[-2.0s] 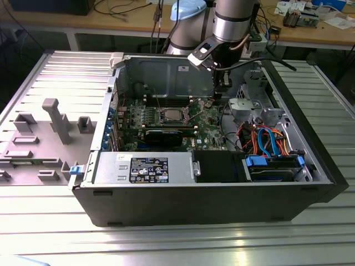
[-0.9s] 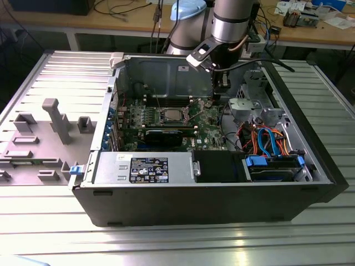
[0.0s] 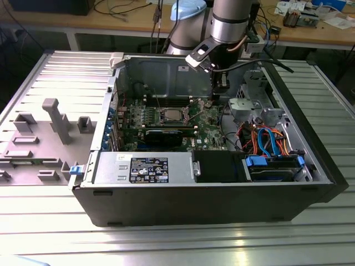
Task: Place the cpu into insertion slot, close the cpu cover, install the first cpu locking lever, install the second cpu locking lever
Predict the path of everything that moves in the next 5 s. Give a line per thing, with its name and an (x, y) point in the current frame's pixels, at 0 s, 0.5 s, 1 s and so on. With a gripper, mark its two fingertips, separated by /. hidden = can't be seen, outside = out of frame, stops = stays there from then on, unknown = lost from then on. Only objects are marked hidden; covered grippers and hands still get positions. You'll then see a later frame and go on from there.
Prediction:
metal CPU socket cover: (194, 109) (194, 109) (194, 109) (194, 109) (194, 109) (194, 109) (193, 109) (193, 109) (192, 108) (187, 110) (181, 112)
gripper: (214, 99)/(214, 99) (213, 100)/(213, 100) (211, 101)/(211, 101) (211, 102)/(211, 102) (210, 103)/(210, 103) (210, 104)/(210, 104) (210, 105)/(210, 105) (209, 105)/(209, 105) (207, 105)/(207, 105) (193, 105)/(193, 104) (189, 105)/(189, 104)

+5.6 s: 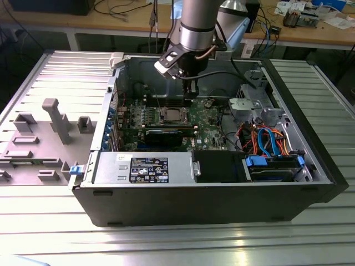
gripper: (187, 105)/(187, 104) (185, 105)/(185, 104) (184, 105)/(184, 105) (183, 106)/(183, 106) (182, 107)/(182, 107) (181, 108)/(181, 107) (181, 108)/(181, 108) (180, 109)/(180, 108) (180, 109)/(180, 109) (179, 110)/(179, 110) (176, 110)/(176, 110)

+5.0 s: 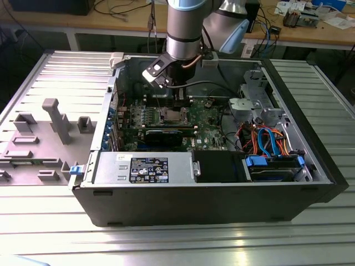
gripper: (176, 110)/(176, 110) (174, 111)/(174, 111) (173, 112)/(173, 112) (172, 113)/(172, 112) (172, 113)/(172, 113) (172, 113)/(172, 113) (172, 114)/(172, 114) (171, 114)/(171, 114) (170, 115)/(170, 115) (169, 115)/(169, 115) (168, 115)/(168, 115)

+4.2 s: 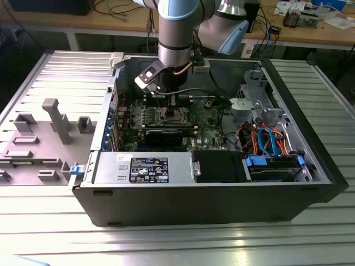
gripper: (170, 115)/(170, 115) (168, 115)/(168, 115) (167, 115)/(167, 115) (168, 113)/(168, 112) (170, 112)/(170, 111) (172, 110)/(172, 110) (173, 107)/(173, 107) (173, 104)/(173, 104) (173, 101)/(173, 101) stops

